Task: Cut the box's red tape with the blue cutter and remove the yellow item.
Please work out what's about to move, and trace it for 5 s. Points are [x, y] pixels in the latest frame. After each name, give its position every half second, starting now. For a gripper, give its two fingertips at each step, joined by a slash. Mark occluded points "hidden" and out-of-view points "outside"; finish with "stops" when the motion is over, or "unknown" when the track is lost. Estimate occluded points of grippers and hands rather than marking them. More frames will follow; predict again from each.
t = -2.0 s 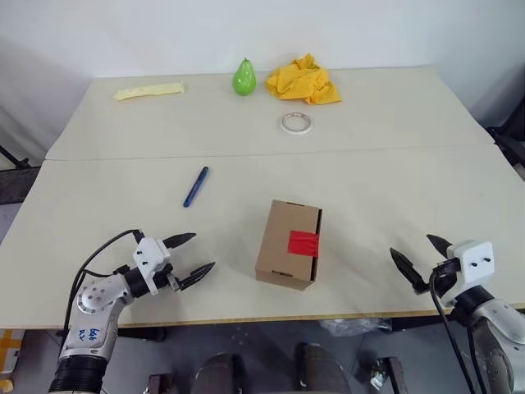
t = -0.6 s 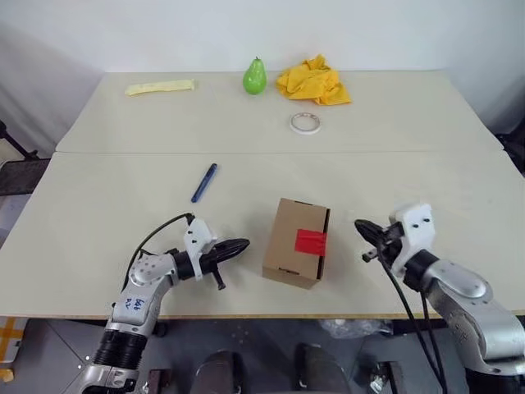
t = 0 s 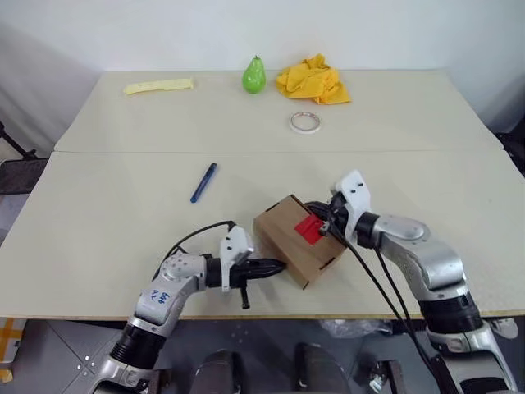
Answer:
cardboard box with red tape: [299, 241] [304, 242] [304, 242] [300, 240] [312, 247] [321, 255] stops
blue cutter: [204, 183] [206, 182] [207, 182] [210, 181] [213, 180] [212, 180] [212, 180] [214, 179] [211, 180] stops
left gripper: [285, 263]/[285, 266] [253, 246]/[253, 249] [268, 211]/[268, 213] [268, 208]/[268, 211] [279, 215]/[279, 218] [283, 222]/[283, 224] [247, 180]/[259, 194] [199, 159]/[227, 172] [204, 176]/[233, 188] [204, 180]/[224, 188] [204, 183]/[214, 189]
right gripper: [304, 205]/[306, 203] [355, 181]/[356, 178] [344, 250]/[344, 248] [338, 257]/[339, 255] [351, 264]/[352, 261] [375, 280]/[376, 278] [406, 241]/[429, 222] [364, 217]/[386, 183] [357, 217]/[377, 184] stops

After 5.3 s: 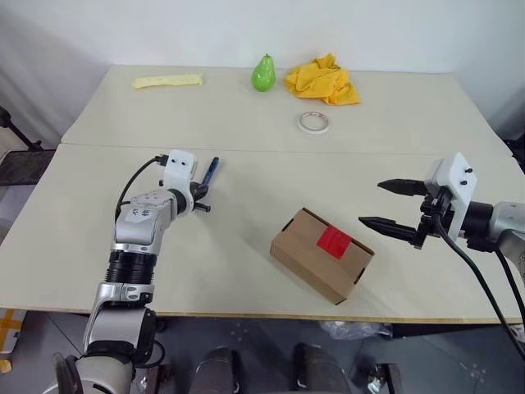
cardboard box with red tape: [322, 256] [318, 255] [311, 254] [305, 253] [303, 253] [305, 253] [303, 253] [304, 253] [307, 253] stops
blue cutter: [208, 178] [210, 203] [207, 231] [200, 247] [198, 252] [197, 254] [193, 256] [190, 256] [191, 254] [196, 249] [201, 244]
left gripper: [203, 185]/[208, 189] [202, 208]/[206, 213] [197, 233]/[199, 239] [189, 246]/[191, 253] [186, 251]/[189, 258] [186, 252]/[188, 260] [182, 254]/[185, 261] [180, 254]/[183, 262] [181, 254]/[183, 261] [186, 249]/[188, 256] [190, 245]/[193, 251]
right gripper: [358, 218]/[377, 185] [316, 219]/[333, 183] [255, 229]/[260, 207] [224, 243]/[222, 230] [219, 249]/[217, 235] [215, 249]/[213, 235] [207, 251]/[206, 238] [206, 251]/[205, 242] [206, 247]/[205, 241] [212, 232]/[211, 227] [218, 217]/[217, 212]

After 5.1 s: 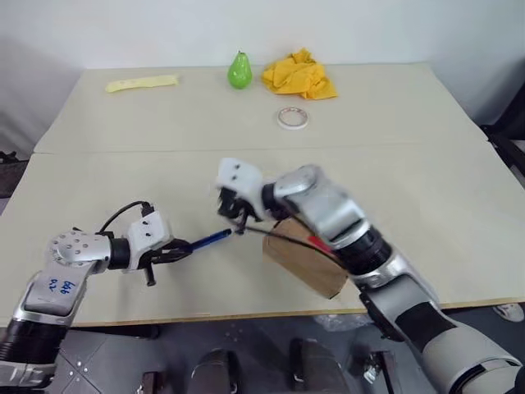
cardboard box with red tape: [311, 252] [309, 252] [307, 251] [307, 251] [308, 251] [311, 251] [314, 252] [316, 252] [320, 253] stops
blue cutter: [202, 243] [221, 209] [240, 180] [243, 179] [246, 178] [283, 167] [329, 155] [348, 186] [348, 206] stops
left gripper: [191, 244]/[194, 250] [214, 209]/[217, 216] [235, 177]/[240, 185] [235, 177]/[240, 186] [235, 177]/[240, 187] [245, 180]/[255, 198] [270, 187]/[282, 211] [297, 230]/[300, 237] [305, 240]/[305, 243] stops
right gripper: [219, 213]/[218, 209] [236, 188]/[236, 184] [241, 177]/[241, 173] [245, 178]/[244, 174] [251, 176]/[251, 172] [288, 167]/[288, 163] [336, 157]/[336, 152] [353, 189]/[353, 184] [350, 209]/[351, 204] stops

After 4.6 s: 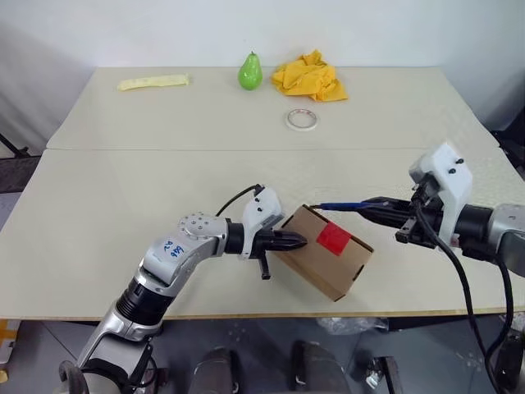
cardboard box with red tape: [322, 253] [322, 253] [322, 253] [322, 253] [323, 253] [324, 254] [325, 254] [326, 254] [328, 255] [330, 258] [331, 259]
blue cutter: [351, 206] [351, 208] [351, 205] [352, 211] [355, 202] [353, 206] [354, 209] [354, 212] [358, 214] [365, 217] [363, 218]
right gripper: [354, 209]/[354, 204] [353, 211]/[354, 206] [352, 207]/[353, 202] [355, 214]/[355, 209] [357, 205]/[357, 200] [355, 208]/[356, 203] [357, 211]/[358, 206] [358, 214]/[359, 210] [362, 217]/[363, 212] [370, 221]/[371, 216] [367, 223]/[368, 218]

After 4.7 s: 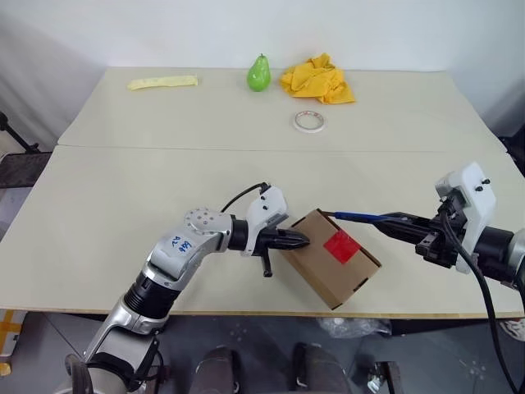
blue cutter: [367, 218] [361, 219] [358, 220] [363, 221] [367, 222] [365, 225] [367, 227] [369, 233] [372, 237] [377, 240] [386, 245]
left gripper: [310, 240]/[310, 242] [313, 241]/[313, 244] [315, 242]/[315, 245] [316, 242]/[316, 245] [317, 242]/[317, 245] [317, 242]/[317, 245] [317, 242]/[317, 245] [318, 242]/[318, 245] [321, 244]/[321, 246] [325, 246]/[325, 248] [327, 247]/[327, 250]
right gripper: [372, 222]/[372, 217] [363, 223]/[365, 218] [361, 225]/[362, 220] [366, 226]/[368, 221] [372, 227]/[373, 222] [370, 231]/[371, 226] [371, 233]/[373, 228] [373, 239]/[374, 234] [375, 242]/[377, 237] [380, 245]/[382, 240] [390, 250]/[391, 245]

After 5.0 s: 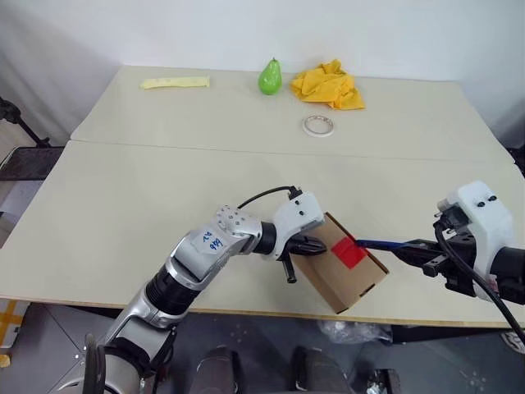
cardboard box with red tape: [338, 263] [339, 264] [340, 262] [339, 255] [332, 250] [330, 249] [325, 247] [318, 241] [325, 240] stops
blue cutter: [386, 245] [412, 261] [438, 249] [436, 240] [405, 275] [398, 282] [399, 283] [395, 280] stops
left gripper: [327, 247]/[327, 250] [329, 248]/[329, 251] [331, 245]/[331, 248] [329, 233]/[329, 235] [303, 219]/[303, 222] [281, 234]/[281, 237] [290, 248]/[290, 250] [286, 228]/[286, 230] [294, 227]/[294, 229] [307, 227]/[307, 229] [320, 227]/[320, 229]
right gripper: [390, 250]/[391, 245] [419, 266]/[420, 261] [445, 256]/[447, 252] [445, 235]/[459, 233] [419, 234]/[450, 231] [393, 219]/[414, 212] [356, 231]/[358, 228] [344, 235]/[345, 231] [349, 230]/[356, 225] [344, 234]/[363, 224] [339, 238]/[371, 223]

